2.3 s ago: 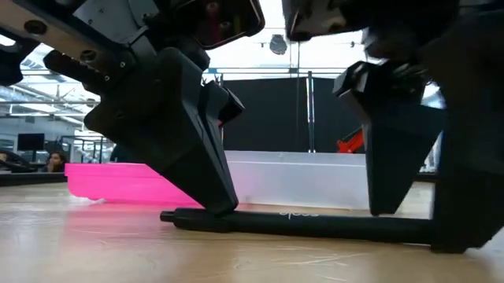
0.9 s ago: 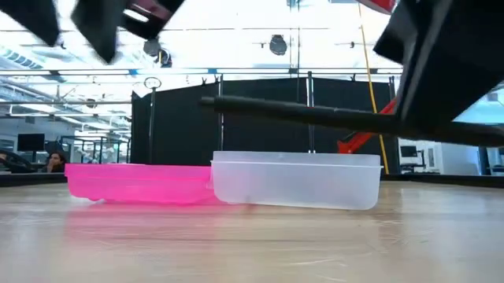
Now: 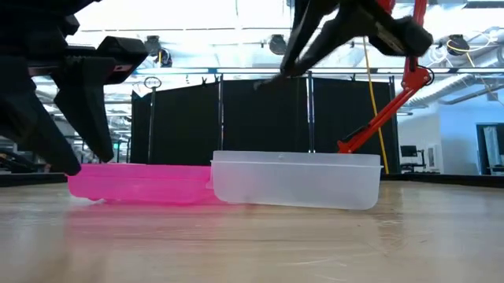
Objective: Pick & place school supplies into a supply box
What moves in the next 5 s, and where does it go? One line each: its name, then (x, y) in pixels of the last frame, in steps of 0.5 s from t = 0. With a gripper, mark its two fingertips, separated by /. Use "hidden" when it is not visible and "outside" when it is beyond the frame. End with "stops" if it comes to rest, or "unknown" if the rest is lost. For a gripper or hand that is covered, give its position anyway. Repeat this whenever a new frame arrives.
black pen: (290, 73) (288, 126) hidden hidden hidden hidden hidden hidden hidden hidden hidden
translucent supply box with pink lid: (225, 181) (228, 180) (234, 180) (237, 180) stops
robot's left gripper: (110, 157)/(79, 169) (85, 153)/(45, 167) (41, 154)/outside (83, 146)/(37, 158) outside outside outside (84, 12)/(84, 12) (75, 54)/(75, 54) (77, 49)/(77, 49) (77, 55)/(76, 55)
robot's right gripper: (279, 66)/(282, 68) (278, 158)/(282, 159) (269, 191)/(285, 196) (257, 122)/(278, 133) outside outside (381, 6)/(381, 6) (396, 33)/(396, 33) (404, 62)/(404, 62) (404, 76)/(404, 76) (404, 78)/(404, 78)

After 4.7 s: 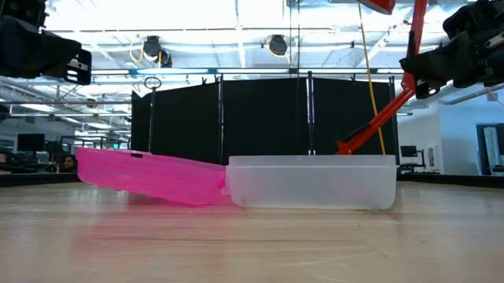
robot's left gripper: (76, 49)/(76, 49) (77, 64)/(77, 64) (84, 71)/(84, 71) (85, 75)/(84, 74) stops

